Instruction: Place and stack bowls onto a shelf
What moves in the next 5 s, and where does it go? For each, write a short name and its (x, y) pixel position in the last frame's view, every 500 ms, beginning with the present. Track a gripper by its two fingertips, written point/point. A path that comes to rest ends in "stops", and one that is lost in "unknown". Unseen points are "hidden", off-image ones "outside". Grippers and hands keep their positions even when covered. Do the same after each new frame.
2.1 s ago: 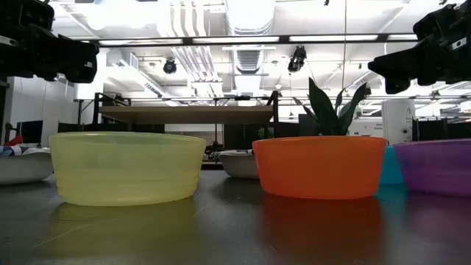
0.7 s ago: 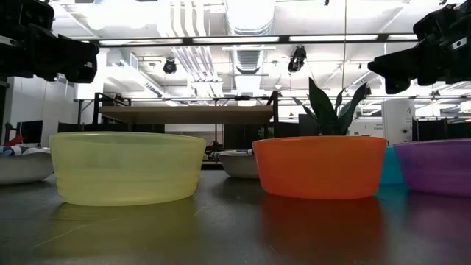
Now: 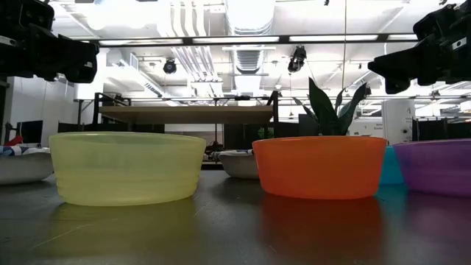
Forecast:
left gripper: (99, 50)/(93, 49) (99, 50)/(93, 49) outside outside outside outside (159, 114)/(153, 107) (152, 166)/(146, 161) (151, 167)/(147, 164) (149, 168)/(147, 166) (163, 103)/(160, 103)
right gripper: (368, 66)/(374, 63) (368, 66)/(374, 63) (369, 49)/(375, 46) (370, 26)/(376, 25) (371, 4)/(377, 4) (356, 0)/(362, 0) (356, 0)/(362, 0) (347, 0)/(353, 0) stops

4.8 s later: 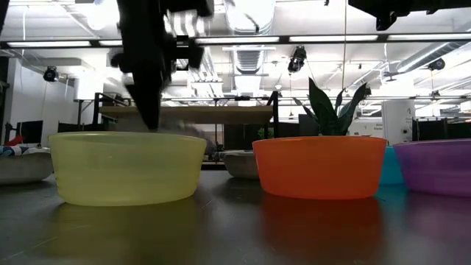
white paper bowl with patterned rim: (160, 139) (178, 72) (160, 87) (157, 97) (155, 101) stops
left gripper: (155, 131)/(152, 130) (174, 61)/(172, 61) (161, 79)/(159, 79) (163, 90)/(161, 89) (168, 81)/(165, 81) (175, 60)/(171, 61) (183, 38)/(177, 40) (181, 37)/(176, 40) (175, 45)/(170, 47) (169, 54)/(164, 56) (163, 63)/(158, 65)
right gripper: (347, 4)/(352, 1) (347, 4)/(352, 1) (347, 4)/(352, 1) (347, 4)/(352, 1) (342, 6)/(347, 2) (333, 10)/(337, 3) (324, 14)/(328, 5) (318, 67)/(322, 65) (348, 86)/(358, 83) (387, 95)/(405, 88) (427, 104)/(452, 93)

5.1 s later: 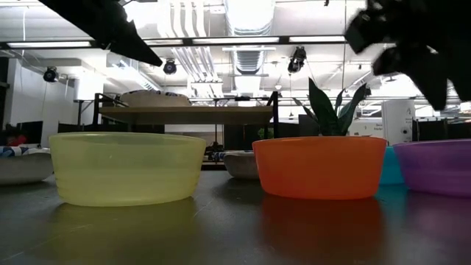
purple plastic bowl: (452, 168) (452, 168) (455, 160) (402, 90) (287, 38) (240, 88) (232, 102) stops
left gripper: (163, 63)/(158, 65) (164, 62)/(159, 65) (165, 61)/(160, 63) (167, 54)/(162, 57) (164, 48)/(160, 50) (158, 47)/(153, 50) (157, 46)/(152, 49) (158, 46)/(152, 49) (158, 43)/(152, 52) (169, 42)/(161, 54) (130, 68)/(122, 78)
right gripper: (439, 110)/(467, 102) (448, 162)/(466, 157) (461, 163)/(467, 161) (418, 88)/(421, 88) (317, 40)/(321, 41) (257, 85)/(261, 85) (245, 99)/(252, 99) (241, 83)/(248, 88) (240, 24)/(244, 32) (285, 22)/(290, 15) (307, 26)/(313, 17)

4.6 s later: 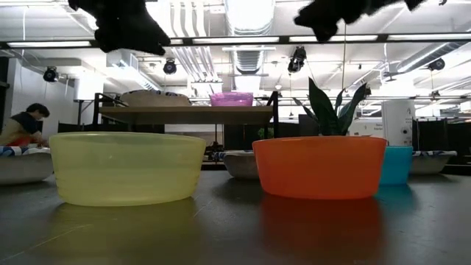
white paper bowl with patterned rim: (13, 166) (13, 166) (13, 166) (13, 166) (23, 149) (39, 121) (143, 39) (158, 56) (156, 70) (156, 77) (157, 84)
left gripper: (171, 42)/(163, 54) (120, 74)/(112, 84) (69, 106)/(60, 113) (39, 139)/(30, 144) (42, 132)/(35, 135) (49, 98)/(43, 99) (147, 18)/(142, 18) (165, 48)/(163, 48) (164, 66)/(162, 66) (165, 73)/(162, 73) (165, 81)/(163, 81)
right gripper: (294, 21)/(300, 12) (310, 27)/(316, 19) (326, 33)/(333, 26) (336, 37)/(343, 31) stops

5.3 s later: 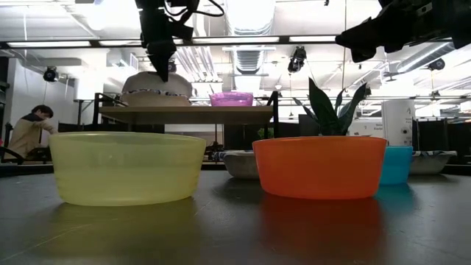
white paper bowl with patterned rim: (157, 88) (156, 91) (156, 97) stops
blue plastic bowl: (379, 165) (379, 165) (379, 165) (379, 165) (379, 165) (379, 165) (379, 165) (379, 165) (384, 163) (319, 77) (252, 60)
left gripper: (166, 80)/(164, 82) (165, 81)/(163, 82) (160, 71)/(156, 73) (173, 49)/(169, 54) (187, 27)/(183, 35) (184, 37)/(179, 45) (178, 50)/(173, 57) (177, 53)/(171, 60) (177, 53)/(171, 58) (168, 42)/(163, 46) (165, 41)/(160, 45)
right gripper: (335, 39)/(341, 33) (335, 39)/(341, 33) (333, 43)/(340, 35) (324, 55)/(330, 47) (315, 67)/(320, 59) (326, 91)/(331, 85) (342, 125)/(350, 122) (353, 157)/(362, 158) (354, 154)/(359, 155) (337, 69)/(342, 69) (266, 54)/(271, 56)

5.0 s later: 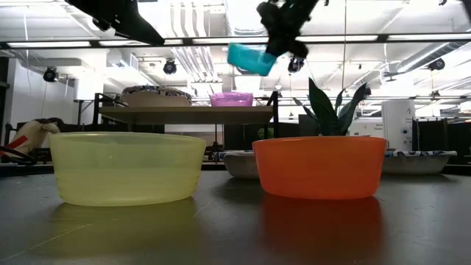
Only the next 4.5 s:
blue plastic bowl: (252, 60) (233, 83) (232, 92) (231, 96) stops
left gripper: (165, 41)/(160, 45) (162, 48)/(158, 51) (162, 48)/(158, 51) (162, 48)/(158, 51) (163, 45)/(159, 49) (174, 34)/(168, 42) (200, 46)/(193, 57) (234, 101)/(227, 108) (260, 147)/(253, 150) (255, 157)/(251, 159)
right gripper: (266, 54)/(271, 56) (247, 80)/(250, 82) (243, 77)/(250, 81) (243, 81)/(248, 84) (243, 70)/(247, 72) (261, 37)/(264, 40) (295, 26)/(299, 30) (314, 32)/(319, 37) (330, 38)/(334, 43) (332, 42)/(335, 46)

